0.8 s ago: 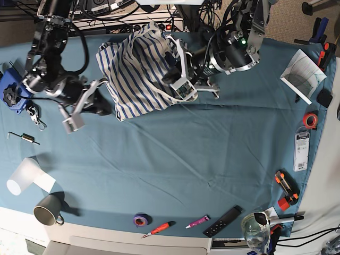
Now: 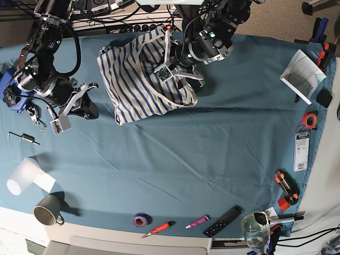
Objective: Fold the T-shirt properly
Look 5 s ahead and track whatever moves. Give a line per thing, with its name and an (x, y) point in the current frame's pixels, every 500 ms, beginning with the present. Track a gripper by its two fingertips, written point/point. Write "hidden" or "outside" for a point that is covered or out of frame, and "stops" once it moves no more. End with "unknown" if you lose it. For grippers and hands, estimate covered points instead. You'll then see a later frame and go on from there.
blue and white striped T-shirt: (145, 79) (156, 87) (172, 79) stops
robot's left gripper: (164, 69)/(164, 69) (181, 88)/(181, 88) (197, 96)/(197, 96) (197, 89)/(196, 89) (229, 103)/(229, 103) (266, 95)/(265, 95) (270, 54)/(270, 53) (265, 16)/(265, 16) outside outside outside
robot's right gripper: (98, 110)/(98, 110) (98, 109)/(98, 110) (99, 106)/(99, 106) (99, 105)/(99, 105) (100, 105)/(100, 106) (98, 100)/(98, 100) (90, 61)/(90, 61) (91, 8)/(91, 8) outside outside (121, 9)/(120, 9)

